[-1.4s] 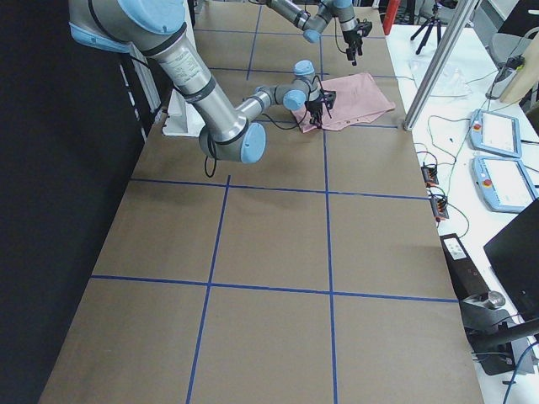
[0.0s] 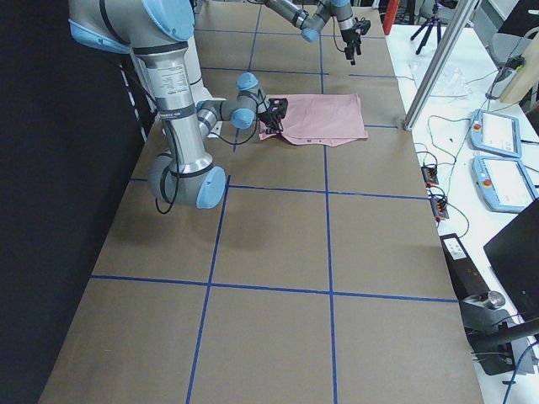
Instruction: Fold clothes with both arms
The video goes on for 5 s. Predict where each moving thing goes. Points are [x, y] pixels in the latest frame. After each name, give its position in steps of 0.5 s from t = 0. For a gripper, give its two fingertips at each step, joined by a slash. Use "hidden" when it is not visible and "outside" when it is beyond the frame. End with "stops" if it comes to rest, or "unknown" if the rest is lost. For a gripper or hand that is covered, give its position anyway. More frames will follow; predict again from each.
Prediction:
pink shirt: [316, 119] [311, 120] [305, 121] stops
robot's left gripper: [358, 57]/[353, 67] [358, 58]/[353, 67] [350, 62]/[345, 70] [306, 76]/[302, 83] [269, 89]/[267, 95] [259, 95]/[258, 100] [256, 96]/[254, 101] stops
robot's right gripper: [283, 133]/[283, 134] [266, 136]/[266, 137] [261, 131]/[259, 143] [257, 127]/[255, 144] [257, 126]/[255, 142] [258, 126]/[255, 142] [258, 126]/[255, 143] [258, 126]/[255, 142] [258, 126]/[255, 142] [257, 126]/[254, 142] [259, 118]/[251, 131]

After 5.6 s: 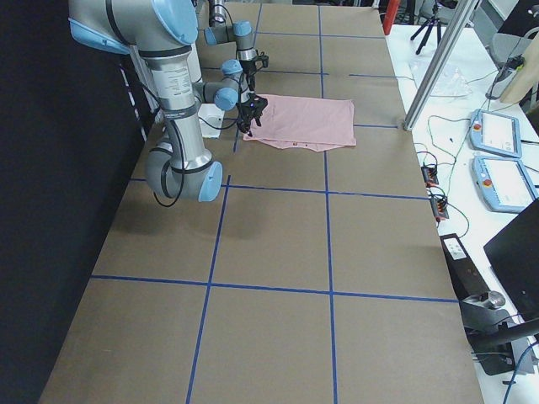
pink shirt: [302, 122] [302, 122] [302, 122] [302, 122] [302, 122] [301, 122] [293, 118] [285, 114] [287, 115] [289, 116] [293, 116]
robot's left gripper: [254, 99]/[254, 100] [254, 99]/[254, 99] [254, 99]/[253, 99] [253, 99]/[253, 99] [253, 100]/[253, 100] [253, 99]/[253, 100] [245, 86]/[245, 86] [236, 65]/[236, 65] [244, 69]/[244, 69] [262, 72]/[262, 72] [289, 74]/[289, 75]
robot's right gripper: [259, 126]/[251, 136] [259, 130]/[252, 138] [256, 130]/[249, 138] [254, 132]/[248, 138] [253, 133]/[250, 137] [252, 134]/[252, 134] [252, 123]/[252, 124] [245, 104]/[244, 104] [251, 103]/[251, 103] [277, 105]/[277, 105] [304, 111]/[303, 112]

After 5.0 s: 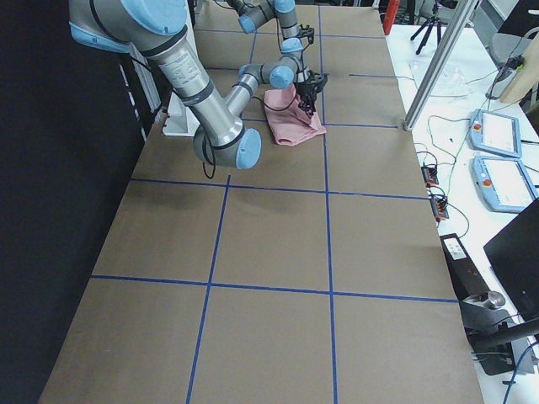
robot's left gripper: [293, 74]/[293, 75] [324, 61]/[321, 68] [325, 50]/[321, 60] [329, 19]/[321, 28] outside outside outside stops
robot's right gripper: [307, 112]/[307, 113] [341, 111]/[336, 122] [347, 114]/[344, 128] [346, 148]/[349, 166] [313, 230]/[319, 257] [266, 270]/[267, 300] [274, 262]/[275, 292] [281, 255]/[282, 285] [272, 260]/[272, 290] stops

